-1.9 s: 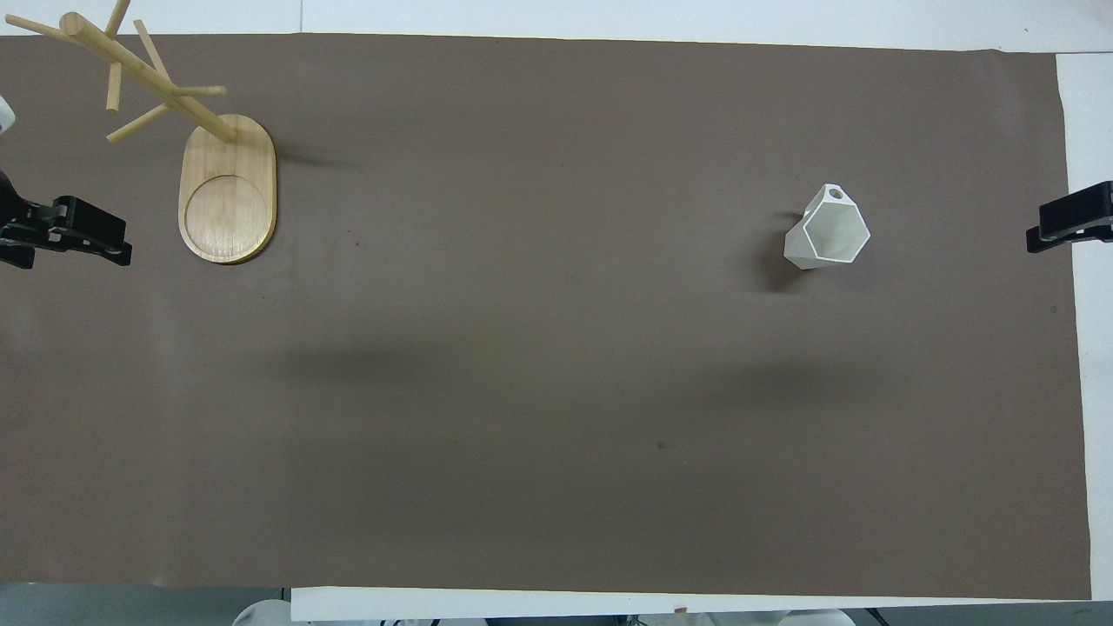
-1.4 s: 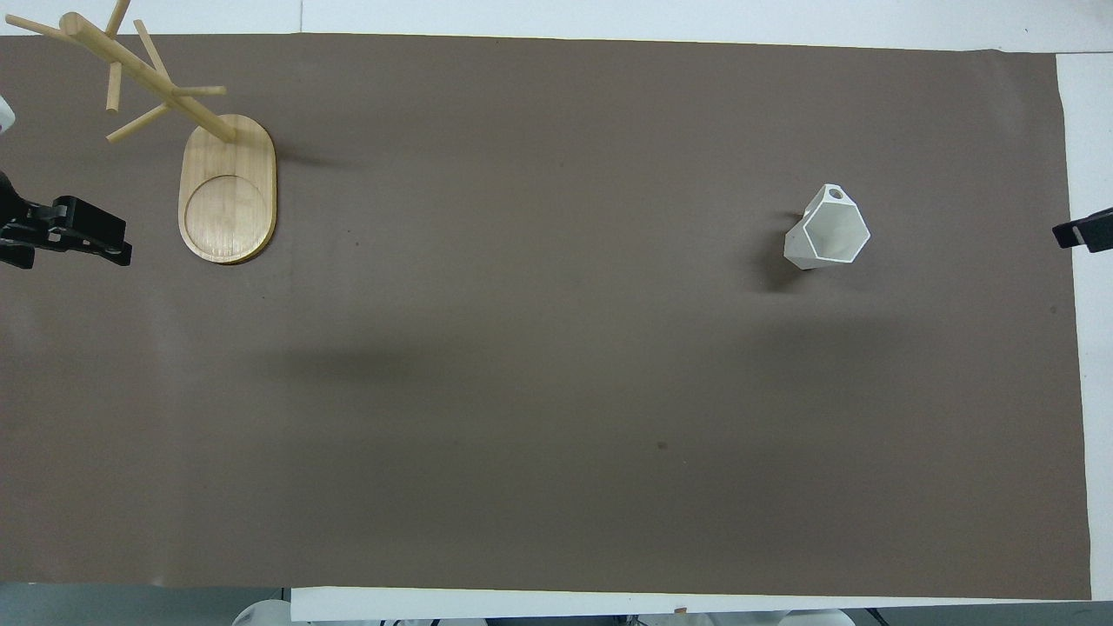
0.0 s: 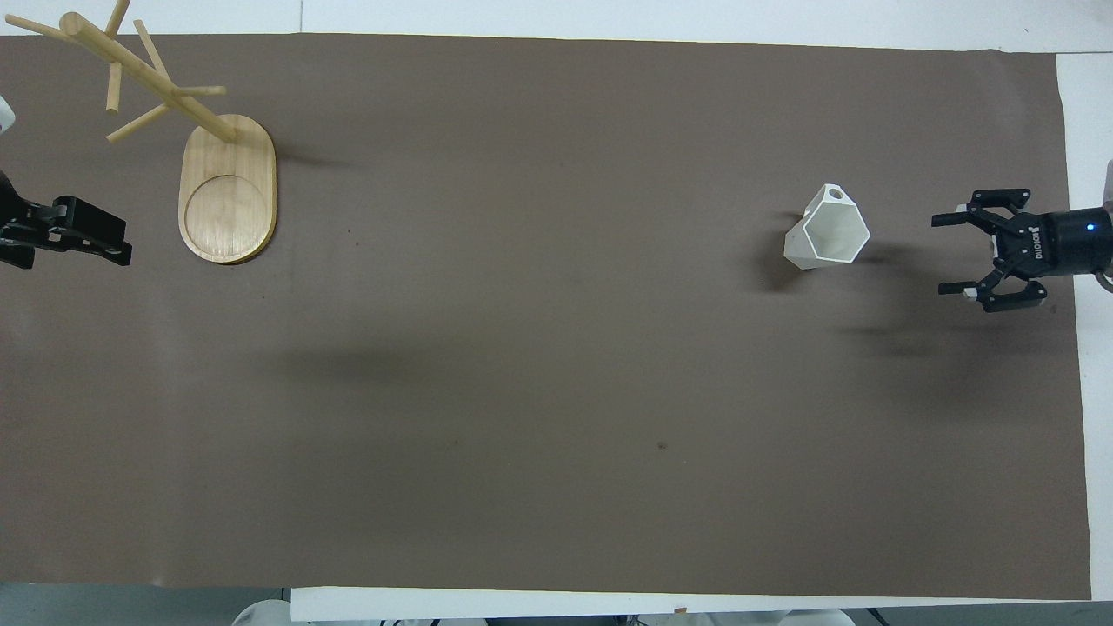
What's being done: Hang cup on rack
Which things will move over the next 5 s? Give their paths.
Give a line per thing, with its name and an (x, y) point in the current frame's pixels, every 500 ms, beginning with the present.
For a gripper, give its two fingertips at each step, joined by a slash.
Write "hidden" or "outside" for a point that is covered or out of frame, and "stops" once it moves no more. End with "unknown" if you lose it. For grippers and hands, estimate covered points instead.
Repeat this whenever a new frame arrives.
robot's right gripper: (931, 222)/(938, 284) (879, 219)/(885, 277) (854, 211)/(859, 270) (847, 218)/(849, 277) (842, 224)/(844, 283) (833, 224)/(836, 283) (834, 221)/(836, 280) (836, 206)/(834, 265) (827, 202)/(824, 261) (813, 208)/(809, 267) (806, 212)/(802, 265)

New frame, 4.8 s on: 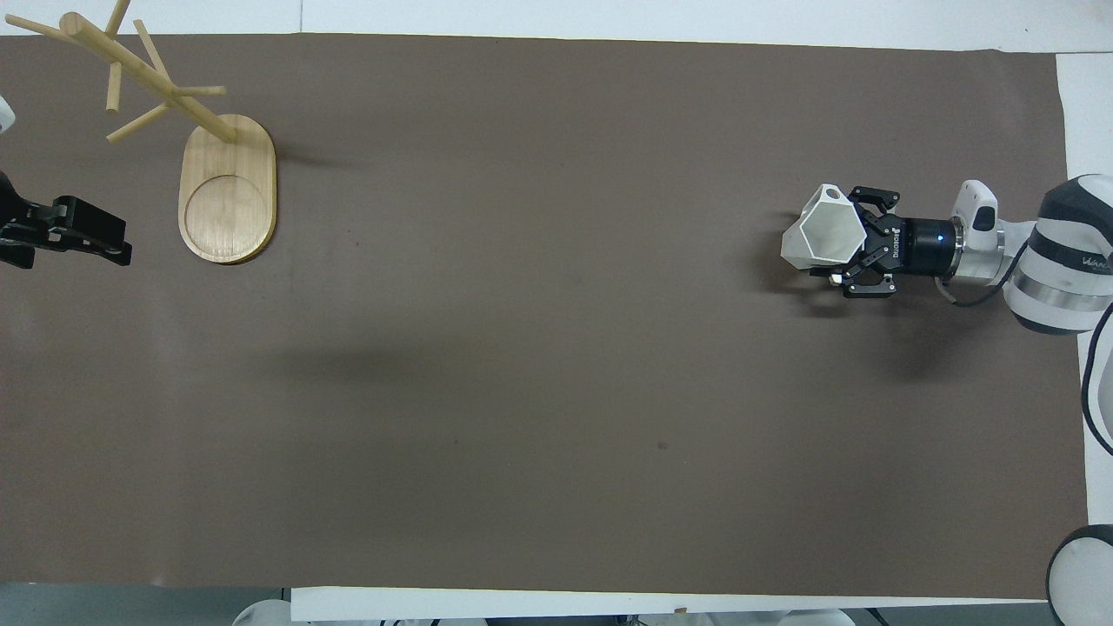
white hexagonal cup: (823, 230) (817, 230) (768, 199) (657, 170) (562, 173) (511, 193) (479, 228) (473, 235) (477, 232) stops
robot's left gripper: (118, 254)/(27, 259) (118, 254)/(27, 259) (118, 254)/(27, 259) (121, 255)/(29, 259) (285, 225)/(192, 229) (414, 224)/(326, 234) (464, 195)/(386, 211) (459, 204)/(392, 218) (459, 223)/(401, 235) (468, 239)/(427, 248) (452, 247)/(449, 248)
robot's right gripper: (813, 208)/(809, 266) (798, 215)/(796, 264) (754, 184)/(752, 237) (635, 150)/(624, 201) (551, 157)/(533, 207) (511, 177)/(495, 230) (471, 210)/(459, 267) (473, 219)/(462, 276) (478, 216)/(466, 272) stops

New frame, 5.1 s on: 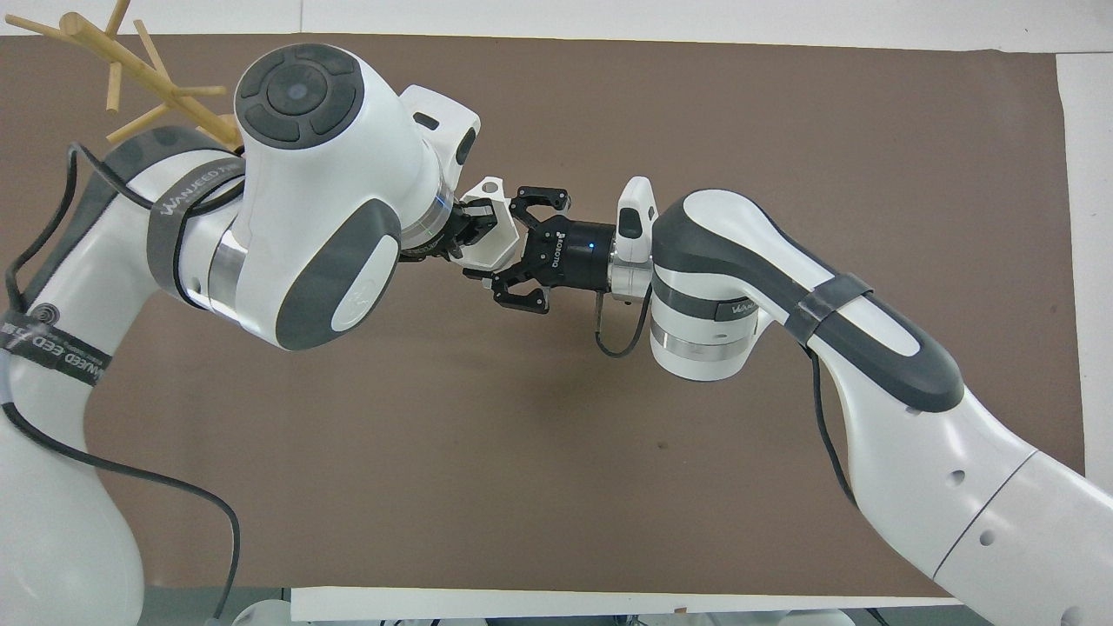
white hexagonal cup: (480, 228) (482, 228) (465, 211) (413, 178) (367, 151) (329, 130) (296, 130) (253, 125) (256, 125) (249, 124) (233, 120)
robot's left gripper: (452, 247)/(448, 249) (455, 246)/(451, 248) (437, 232)/(434, 234) (383, 202)/(380, 205) (348, 186)/(345, 188) (316, 159)/(314, 162) (282, 163)/(280, 166) (241, 159)/(240, 162) (238, 158)/(237, 161) (242, 156)/(240, 159) (220, 151)/(219, 154)
robot's right gripper: (481, 213)/(467, 269) (492, 205)/(475, 273) (550, 212)/(539, 280) (724, 226)/(724, 295) (923, 260)/(930, 334) (1041, 245)/(1024, 310) (1080, 243)/(1015, 286) outside/(1043, 266) outside/(1053, 262) stops

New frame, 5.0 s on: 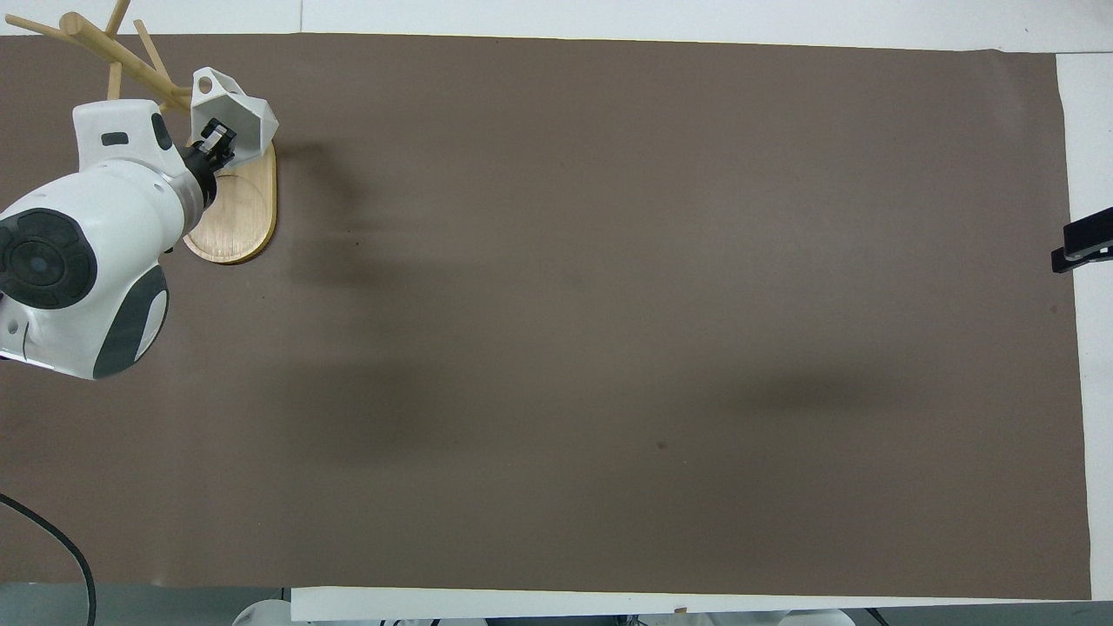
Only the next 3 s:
robot's left gripper: (221, 151)/(219, 154) (217, 145)/(209, 157) (216, 119)/(196, 153) (229, 126)/(190, 176) (173, 212)/(84, 249) (97, 243)/outside (97, 229)/outside

